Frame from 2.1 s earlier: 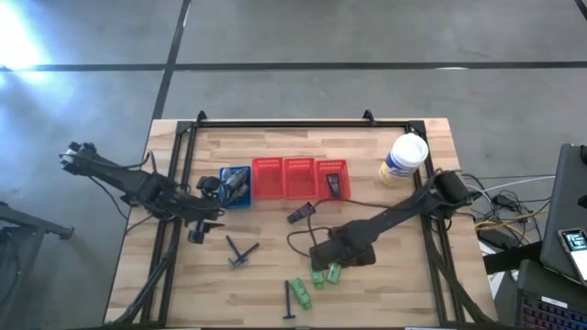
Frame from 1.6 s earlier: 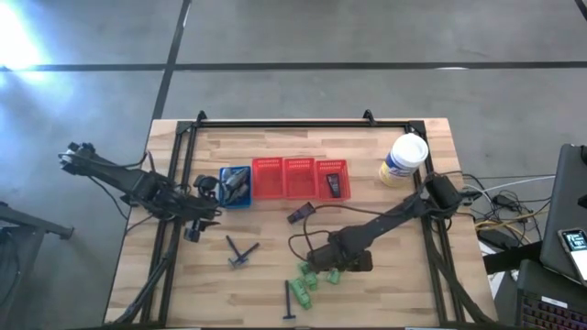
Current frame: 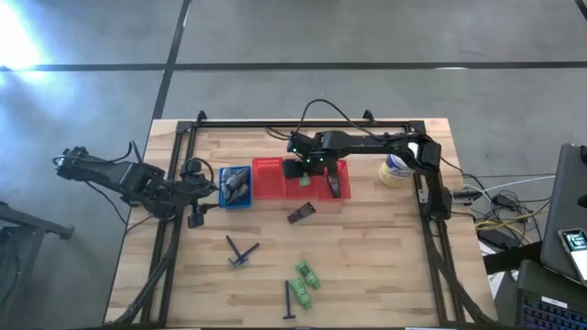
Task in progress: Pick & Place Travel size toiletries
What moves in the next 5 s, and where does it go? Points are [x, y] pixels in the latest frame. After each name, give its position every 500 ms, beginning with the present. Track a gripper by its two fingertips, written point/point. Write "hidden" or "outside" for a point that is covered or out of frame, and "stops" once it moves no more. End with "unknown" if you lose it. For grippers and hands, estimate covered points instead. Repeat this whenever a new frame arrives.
small green bottle: [305, 175] hidden [299, 184] stops
small green bottle: [307, 275] [307, 275] [307, 275] [307, 275] [308, 252] [306, 210] [303, 175] [304, 177] stops
robot's right gripper: [296, 177]/[305, 177] [298, 196]/[313, 190] [308, 265]/[322, 252] [301, 283]/[312, 270] [310, 267]/[314, 262] [289, 186]/[296, 183] [295, 177]/[307, 172] [301, 250]/[302, 231] [299, 303]/[294, 281] [301, 303]/[301, 283] [300, 261]/[302, 252]

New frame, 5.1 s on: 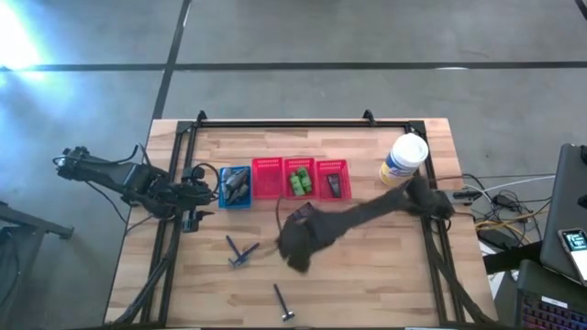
small black tube: [302, 213] [302, 213] hidden hidden hidden [306, 212] [325, 187] stops
robot's left gripper: [215, 197]/[214, 212] [215, 196]/[214, 211] [215, 196]/[214, 211] [216, 196]/[215, 211] [216, 196]/[215, 211] [216, 196]/[215, 211] [216, 196]/[215, 211] [217, 200]/[215, 215] [229, 235]/[218, 246] [240, 248]/[229, 257] [240, 249]/[238, 251]
robot's right gripper: [299, 246]/[303, 237] [294, 187]/[304, 187] [291, 199]/[304, 191] [297, 228]/[293, 212] [294, 223]/[288, 211] [294, 225]/[292, 219] [313, 189]/[318, 184] [320, 178]/[332, 176] [316, 196]/[331, 185] [322, 211]/[336, 198] [322, 221]/[330, 207]

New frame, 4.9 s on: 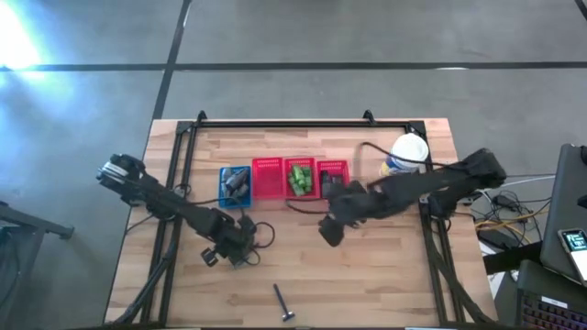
blue disposable razor: [236, 250] [245, 229] [262, 190] [267, 173] [274, 168] [275, 172] [269, 178] stops
robot's left gripper: [241, 249]/[236, 253] [245, 235]/[245, 236] [266, 200]/[266, 201] [270, 173]/[271, 174] [274, 167]/[275, 167] [277, 167]/[278, 168] [270, 177]/[271, 177] [270, 176]/[273, 176] [268, 171]/[276, 171] [253, 154]/[261, 155] [250, 152]/[258, 153]
robot's right gripper: [321, 222]/[330, 209] [347, 226]/[347, 211] [338, 259]/[328, 251] [336, 214]/[329, 206] [355, 202]/[351, 194] [368, 203]/[365, 199] [373, 201]/[372, 199] [374, 204]/[372, 200] [374, 205]/[371, 199] [382, 201]/[377, 193] [377, 193]/[374, 183]

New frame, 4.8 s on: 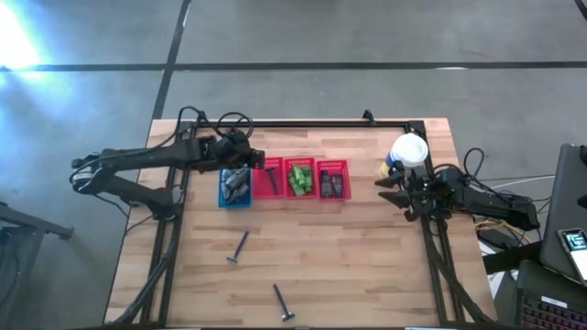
blue disposable razor: [238, 248] [238, 248] [238, 248] [238, 248] [238, 248] [238, 248] [239, 246] hidden [267, 174] [267, 179] [267, 180]
robot's left gripper: [250, 152]/[258, 153] [250, 151]/[258, 153] [252, 155]/[259, 158] [228, 204]/[236, 210] [232, 239]/[244, 246] [238, 244]/[249, 251] [245, 244]/[246, 245] [266, 199]/[267, 200] [269, 165]/[271, 165] [266, 169]/[273, 169] [265, 238]/[259, 247]
robot's right gripper: [379, 193]/[375, 183] [375, 187]/[372, 178] [370, 187]/[370, 178] stops

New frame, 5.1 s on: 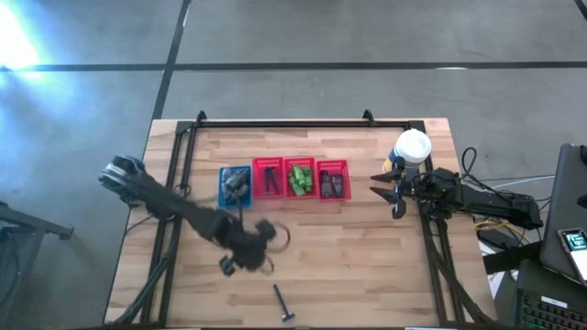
blue disposable razor: [283, 303] [283, 303] [283, 303] [284, 297] hidden [265, 173] [272, 177] stops
robot's left gripper: [266, 253]/[258, 260] [282, 292]/[274, 298] [286, 301]/[278, 306] [280, 284]/[279, 285] [268, 186]/[270, 186] [265, 172]/[268, 172] [267, 165]/[273, 167] [246, 176]/[248, 181] [240, 180]/[240, 185] [224, 172]/[224, 177] [224, 176]/[224, 183]

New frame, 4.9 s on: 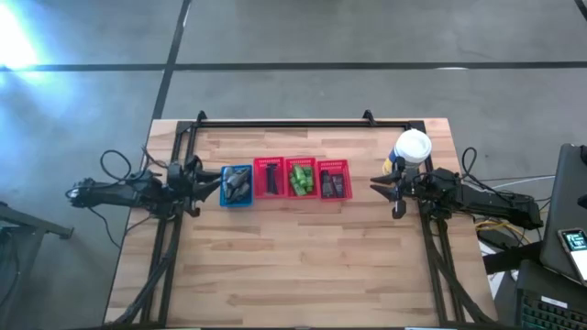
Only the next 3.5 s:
robot's right gripper: [370, 185]/[370, 180] [370, 184]/[370, 181] [370, 185]/[370, 180] [370, 186]/[370, 179] [370, 187]/[370, 178] [372, 197]/[370, 186] stops

